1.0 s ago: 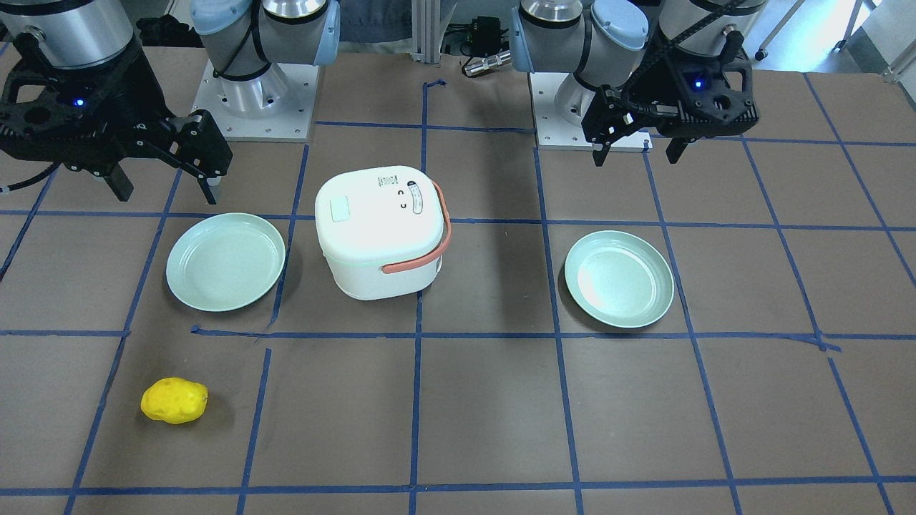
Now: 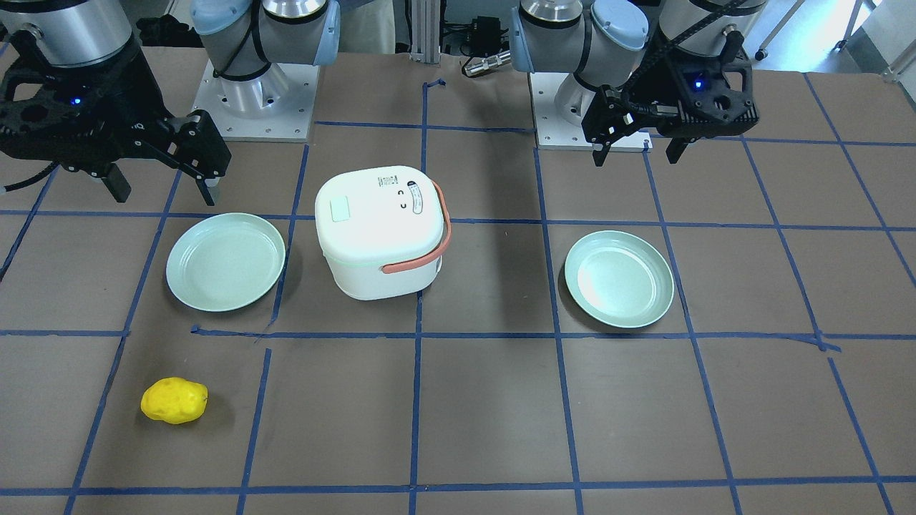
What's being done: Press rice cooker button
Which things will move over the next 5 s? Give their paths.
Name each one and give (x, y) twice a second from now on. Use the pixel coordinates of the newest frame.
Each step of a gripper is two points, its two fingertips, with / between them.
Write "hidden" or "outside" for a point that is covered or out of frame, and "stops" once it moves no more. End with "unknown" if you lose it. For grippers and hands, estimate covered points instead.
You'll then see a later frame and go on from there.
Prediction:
white rice cooker lid: (378, 212) (378, 212) (378, 212) (378, 212) (378, 212) (378, 212) (378, 211) (378, 210) (378, 209) (410, 181) (431, 163)
robot's right gripper: (210, 200)/(128, 196) (211, 200)/(129, 196) (216, 197)/(136, 194) (248, 186)/(222, 186) (314, 197)/(311, 197) (338, 199)/(337, 199) (340, 201)/(339, 201) (341, 206)/(340, 206) (340, 208)/(336, 208) (312, 206)/(259, 204) (225, 197)/(146, 185)

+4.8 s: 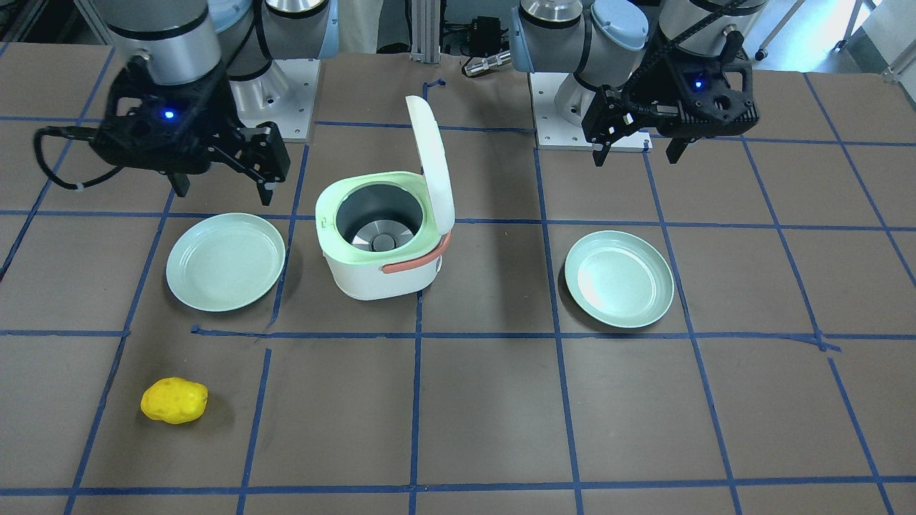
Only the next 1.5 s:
robot's right gripper: (265, 200)/(188, 191) (207, 193)/(128, 180) (210, 193)/(127, 187) (210, 204)/(126, 199)

